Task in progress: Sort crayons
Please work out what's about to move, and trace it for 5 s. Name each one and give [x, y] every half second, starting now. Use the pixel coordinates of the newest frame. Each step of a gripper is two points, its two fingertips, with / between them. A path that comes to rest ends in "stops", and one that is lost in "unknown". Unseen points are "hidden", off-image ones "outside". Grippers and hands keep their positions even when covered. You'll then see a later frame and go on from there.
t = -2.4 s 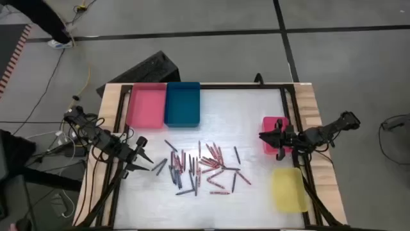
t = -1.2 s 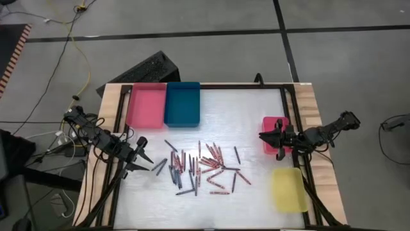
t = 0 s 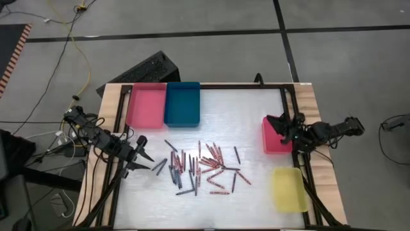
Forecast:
dark blue crayon: [171, 146] [171, 146] [171, 146] [171, 146] [171, 146] [171, 146] [172, 146] [170, 142] [167, 131] [164, 121] [161, 118]
robot's left gripper: [154, 162]/[150, 168] [154, 157]/[152, 163] [155, 143]/[154, 149] [160, 142]/[160, 148] [168, 143]/[167, 150] [170, 142]/[168, 148] [171, 143]/[169, 148] [169, 146]/[169, 146] [171, 143]/[171, 143] [165, 119]/[165, 119] [155, 115]/[155, 115]
robot's right gripper: [262, 119]/[262, 117] [267, 109]/[267, 107] [233, 120]/[235, 118] [225, 131]/[226, 129] [222, 135]/[223, 132] [222, 139]/[223, 136] [222, 139]/[223, 136] [222, 139]/[223, 136] [219, 139]/[220, 136] [194, 133]/[195, 129] [169, 119]/[170, 115]

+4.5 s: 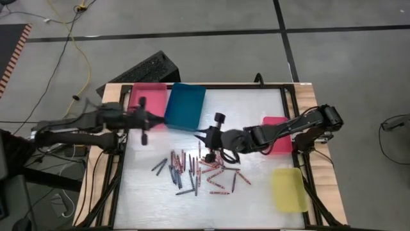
dark blue crayon: [164, 121] [161, 118] [159, 115] [158, 115] [163, 115] [163, 114] [161, 108] [158, 108] [155, 110] [157, 114] [157, 119]
robot's left gripper: [165, 119]/[165, 119] [155, 115]/[155, 115] [158, 116]/[159, 117] [158, 116]/[159, 116] [162, 115]/[162, 116] [162, 114]/[162, 115] [156, 105]/[157, 108] [141, 94]/[144, 97] stops
robot's right gripper: [194, 133]/[195, 129] [169, 119]/[170, 115] [159, 119]/[162, 111] [158, 118]/[161, 107] [158, 117]/[161, 107] [160, 112]/[161, 109] [162, 105]/[162, 105] [164, 100]/[164, 100] [155, 106]/[155, 106] [157, 110]/[158, 110] [157, 112]/[158, 109]

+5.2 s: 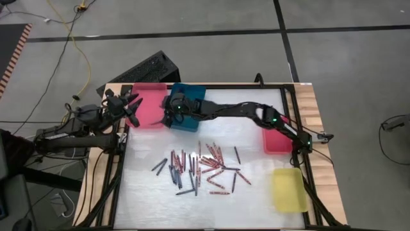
robot's left gripper: [139, 94]/[143, 98] [139, 95]/[143, 99] [139, 95]/[143, 99] [140, 97]/[143, 101] [156, 130]/[156, 135] [170, 146]/[168, 151] [167, 150]/[166, 155] [168, 147]/[168, 152] [168, 140]/[169, 144] [153, 112]/[154, 117] [123, 83]/[126, 89]
robot's right gripper: [162, 104]/[163, 101] [209, 94]/[211, 91] [206, 95]/[208, 93] [203, 93]/[204, 91] [206, 96]/[207, 92] [225, 118]/[227, 114] [237, 143]/[239, 140] [232, 152]/[234, 149] [221, 145]/[223, 141] [204, 115]/[205, 111] [206, 74]/[207, 70]

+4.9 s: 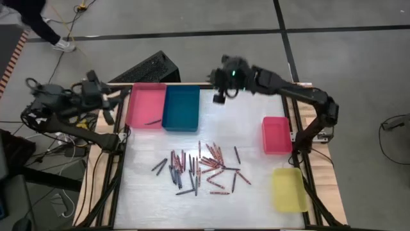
robot's left gripper: [127, 86]/[130, 92] [114, 81]/[118, 87] [109, 78]/[112, 84] [146, 128]/[146, 133] [160, 142]/[161, 146] [164, 128]/[165, 131] [158, 90]/[159, 92] [161, 77]/[163, 78] [165, 74]/[166, 75] [169, 89]/[170, 91] [160, 99]/[160, 101]
robot's right gripper: [207, 80]/[207, 76] [203, 68]/[204, 65] [192, 79]/[192, 75] [195, 119]/[195, 115] [210, 131]/[211, 127] [230, 114]/[231, 111] [224, 94]/[225, 91] [226, 66]/[227, 63] [222, 69]/[223, 67] [245, 110]/[247, 108] [235, 135]/[239, 132]

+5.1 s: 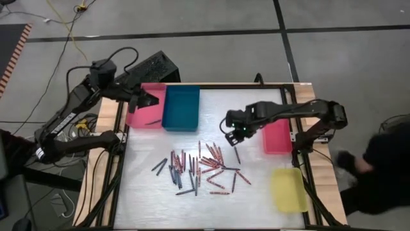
robot's right gripper: [236, 140]/[242, 136] [235, 151]/[242, 147] [234, 154]/[241, 150] [235, 162]/[241, 157] [238, 161]/[239, 161] [233, 158]/[233, 158] [214, 135]/[214, 135] [195, 109]/[195, 109] [183, 109]/[183, 109] [185, 115]/[185, 115] [187, 118]/[187, 118]

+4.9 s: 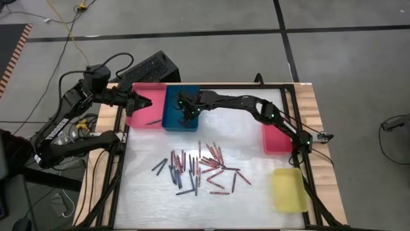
robot's left gripper: [151, 101]/[152, 103] [151, 101]/[152, 103] [151, 101]/[152, 103] [151, 101]/[152, 103] [151, 101]/[152, 103] [151, 101]/[152, 103] [150, 102]/[151, 104] [145, 113]/[146, 116] [145, 114]/[146, 117] [145, 113]/[146, 116] [147, 107]/[148, 110]
robot's right gripper: [186, 117]/[186, 117] [187, 117]/[187, 117] [188, 117]/[188, 117] [188, 117]/[188, 117] [188, 118]/[188, 116] [196, 102]/[197, 101] [217, 126]/[218, 124] [227, 163]/[228, 160] [225, 182]/[225, 180] [230, 174]/[231, 172] [235, 170]/[235, 168]

